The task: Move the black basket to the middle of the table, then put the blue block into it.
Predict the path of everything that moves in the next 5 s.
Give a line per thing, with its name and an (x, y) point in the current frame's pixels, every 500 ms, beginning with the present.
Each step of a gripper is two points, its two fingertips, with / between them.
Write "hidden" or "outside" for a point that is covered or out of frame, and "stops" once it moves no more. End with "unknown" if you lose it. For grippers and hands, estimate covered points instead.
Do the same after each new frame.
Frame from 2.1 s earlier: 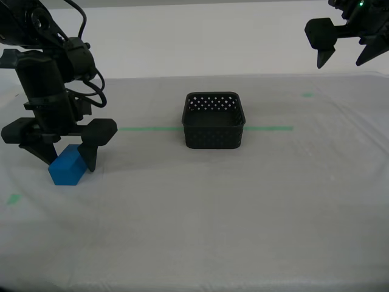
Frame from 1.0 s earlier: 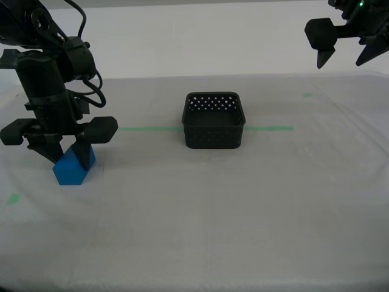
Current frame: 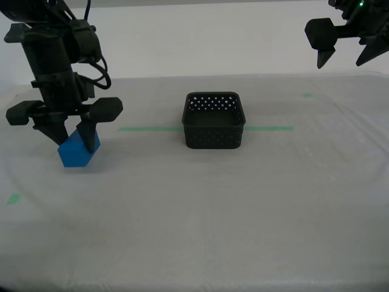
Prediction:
blue block: (79, 147) (114, 99) (146, 47) (167, 46) (186, 59) (205, 72) (211, 91) (211, 99) (213, 111) (217, 115) (219, 116)
robot's left gripper: (73, 153)/(90, 153) (105, 109)/(121, 108) (144, 50)/(160, 47) (160, 37)/(176, 33) (185, 40)/(201, 36) (200, 77)/(214, 75) (207, 94)/(220, 94) (204, 104)/(217, 105) (204, 104)/(218, 104) (196, 104)/(225, 105) (193, 103)/(223, 105)

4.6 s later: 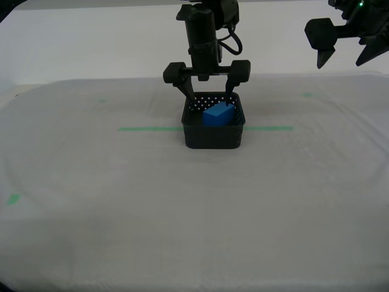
robot's left gripper: (195, 105)/(225, 106) (193, 98)/(224, 99) (188, 67)/(219, 67) (157, 35)/(188, 36) (123, 25)/(154, 25) (102, 25)/(133, 26) (99, 49)/(129, 51) (82, 42)/(115, 41) (82, 61)/(116, 59) (89, 63)/(121, 60) (89, 63)/(121, 60)

